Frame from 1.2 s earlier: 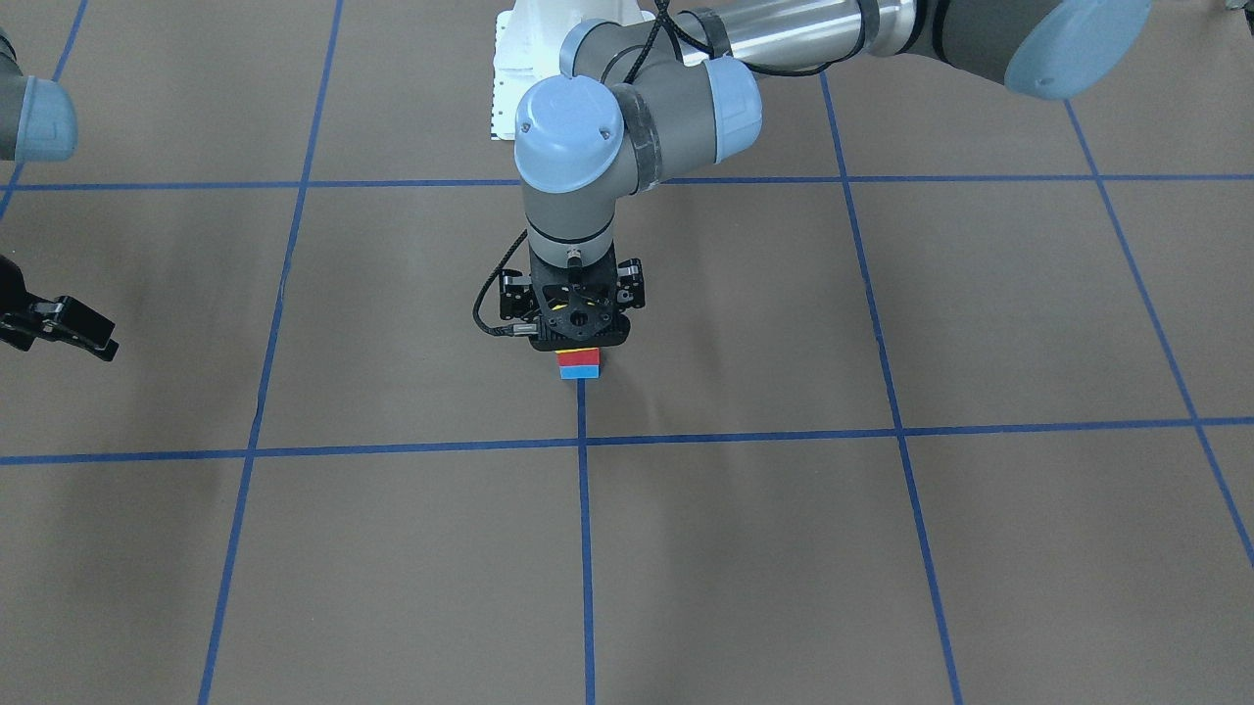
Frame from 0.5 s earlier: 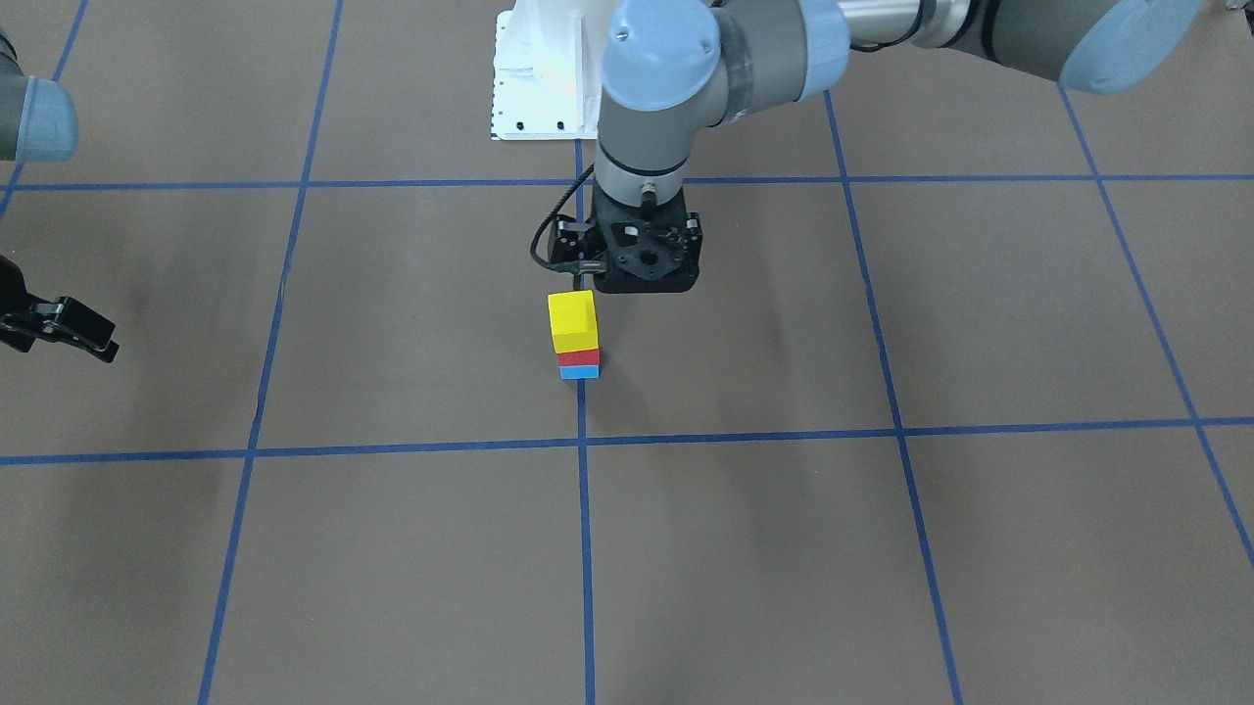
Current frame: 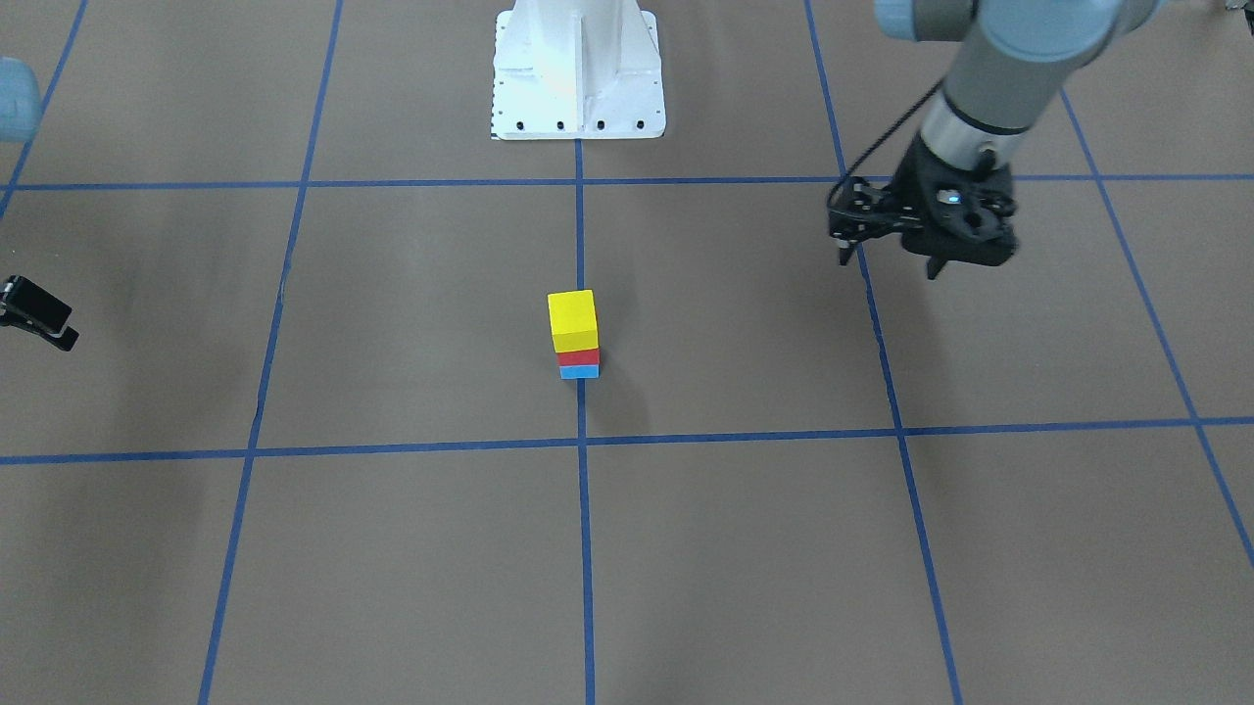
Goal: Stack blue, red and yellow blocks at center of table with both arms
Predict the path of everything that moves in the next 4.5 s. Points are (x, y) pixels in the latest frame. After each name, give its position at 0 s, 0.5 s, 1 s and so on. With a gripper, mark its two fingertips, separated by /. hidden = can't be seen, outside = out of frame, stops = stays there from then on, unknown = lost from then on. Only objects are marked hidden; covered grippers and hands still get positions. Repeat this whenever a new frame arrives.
robot's left gripper: (940, 277)/(859, 263) (1204, 316)/(1116, 293) outside outside outside outside outside outside outside outside
robot's right gripper: (65, 339)/outside outside outside outside outside outside outside stops

